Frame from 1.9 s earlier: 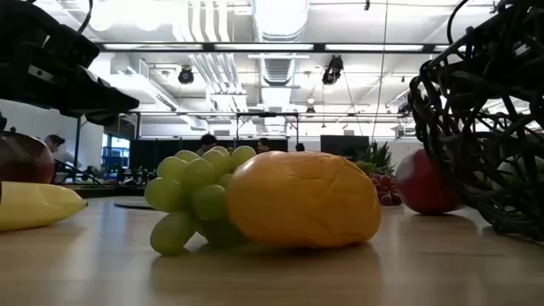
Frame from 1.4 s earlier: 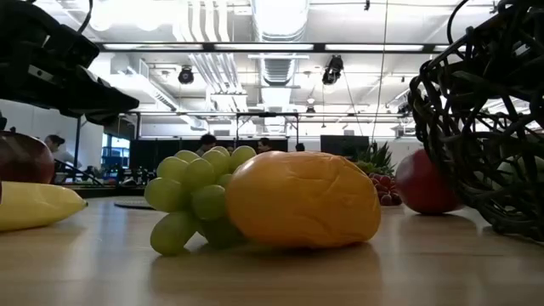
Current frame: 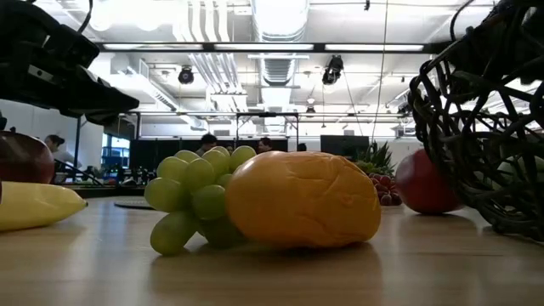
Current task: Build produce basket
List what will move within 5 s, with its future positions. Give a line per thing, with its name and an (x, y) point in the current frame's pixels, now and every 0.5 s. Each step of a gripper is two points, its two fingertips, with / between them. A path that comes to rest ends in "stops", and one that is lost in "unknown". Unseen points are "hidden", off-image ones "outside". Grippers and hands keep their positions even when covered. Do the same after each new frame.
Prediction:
black wicker basket: (489, 128) (489, 128) (489, 128) (489, 128) (489, 128) (466, 125) (321, 81) (239, 110) (227, 134) (223, 149) (223, 159)
wrinkled orange papaya: (303, 200) (303, 200) (303, 200) (303, 200) (303, 200) (303, 200) (245, 200) (230, 201) stops
green grape bunch: (206, 199) (206, 199) (206, 199) (206, 199) (206, 199) (206, 199) (182, 196) stops
red pomegranate: (434, 181) (434, 181) (434, 181) (434, 181) (434, 181) (433, 181) (435, 180) (444, 180) (446, 180) (444, 180) (440, 180)
robot's right gripper: (425, 55)/(425, 55) (415, 44)/(415, 44) (397, 72)/(397, 73) (453, 91)/(443, 102) (473, 112)/(456, 124) (482, 113)/(480, 114) (352, 33)/(352, 34) (294, 104)/(294, 104) (276, 127)/(276, 127) (279, 123)/(280, 124) (276, 141)/(276, 141)

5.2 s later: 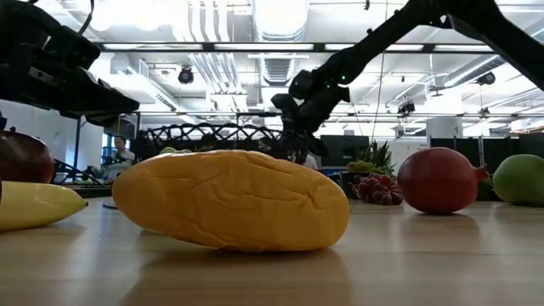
small dark green fruit: (474, 185) (474, 185) (474, 185) (474, 185) (472, 182) (459, 165) (446, 148) (352, 114) (255, 123) (241, 156) hidden
robot's left gripper: (133, 115)/(133, 115) (134, 115)/(133, 115) (133, 115)/(133, 115) (134, 115)/(134, 115) (135, 113)/(135, 113) (135, 113)/(135, 112) (135, 113)/(135, 112) (135, 113)/(135, 113) (135, 112)/(135, 112) (135, 112)/(135, 112) (142, 80)/(142, 80)
robot's right gripper: (279, 150)/(280, 151) (313, 118)/(320, 122) (399, 117)/(407, 120) (443, 153)/(467, 147) (445, 176)/(472, 167) (466, 187)/(485, 175) (460, 163)/(476, 156) (327, 83)/(341, 94) (239, 132)/(256, 140) (229, 159)/(251, 164) (244, 89)/(258, 95)

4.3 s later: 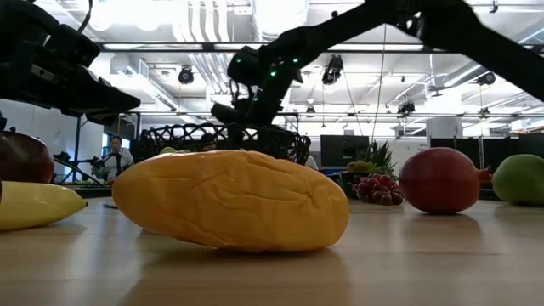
dark red apple: (17, 168) (17, 168) (17, 168) (17, 168) (17, 168) (17, 168) (17, 168) (17, 168) (22, 158) (49, 105) hidden
robot's left gripper: (135, 112)/(135, 112) (135, 111)/(135, 111) (144, 21)/(144, 21) (162, 28)/(162, 28) (97, 52)/(97, 52) (21, 91)/(33, 91) (17, 112)/(30, 115) (11, 120)/(18, 121) (4, 130)/(11, 131) (47, 91)/(47, 91) (170, 54)/(170, 53)
robot's right gripper: (232, 157)/(251, 162) (232, 129)/(254, 134) (283, 74)/(292, 81) (315, 64)/(325, 74) (335, 73)/(342, 81) (345, 84)/(349, 90) (345, 68)/(348, 74) (333, 54)/(338, 63) (333, 55)/(339, 64) (352, 47)/(357, 55) (371, 46)/(379, 50)

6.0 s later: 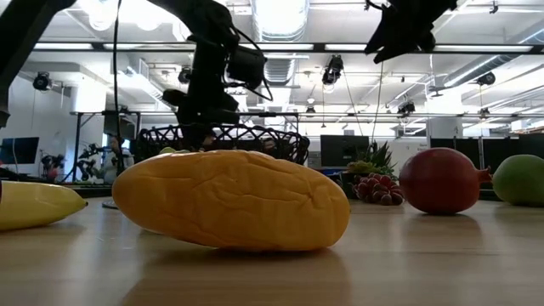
robot's left gripper: (185, 144)/(190, 146) (192, 93)/(203, 93) (242, 43)/(252, 34) (241, 41)/(251, 31) (241, 41)/(251, 32) stops
robot's right gripper: (364, 53)/(372, 60) (375, 94)/(385, 101) (345, 150)/(354, 151) (352, 181)/(344, 179) (355, 191)/(353, 191) (347, 138)/(347, 138) (349, 171)/(343, 171) (353, 178)/(343, 177) (356, 192)/(353, 192) (347, 173)/(347, 173) (342, 132)/(342, 132)

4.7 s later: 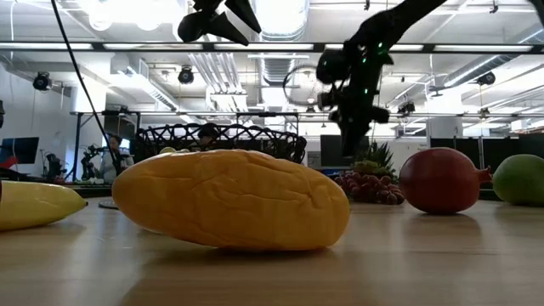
red grape bunch: (369, 189) (369, 189) (370, 189) (370, 185) (360, 154) (335, 102) (270, 122) hidden hidden hidden hidden
robot's left gripper: (245, 42)/(255, 32) (245, 42)/(255, 32) (245, 42)/(255, 32) (246, 42)/(256, 32) (249, 38)/(259, 27) (247, 11)/outside outside outside (221, 2)/outside outside (83, 25)/(96, 7)
robot's right gripper: (343, 153)/(343, 153) (341, 150)/(341, 150) (342, 187)/(336, 186) (342, 192)/(342, 191) (338, 131)/(338, 131) (306, 53)/(306, 53) (252, 87)/(252, 87) (233, 124)/(233, 124) (241, 126)/(246, 127) (279, 86)/(283, 89) (323, 69)/(325, 72)

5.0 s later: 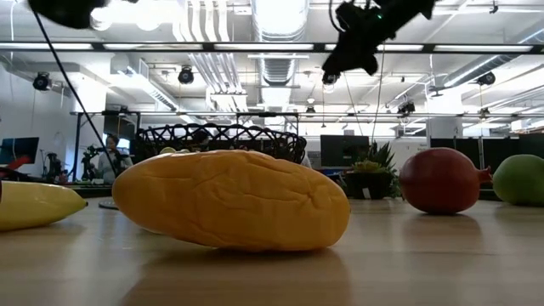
bright green apple: hidden hidden hidden hidden hidden hidden hidden hidden hidden (110, 90) (187, 119)
robot's left gripper: (83, 25)/(96, 7) outside outside outside outside outside outside outside outside (162, 61)/(162, 61) (219, 128)/(219, 128)
robot's right gripper: (323, 69)/(325, 72) (327, 79)/(329, 82) (323, 67)/(325, 69) (323, 66)/(324, 68) (323, 66)/(325, 69) (323, 66)/(325, 69) (323, 66)/(324, 69) (323, 66)/(324, 69) (323, 66)/(324, 68) (325, 64)/(326, 66) (345, 51)/(346, 54)

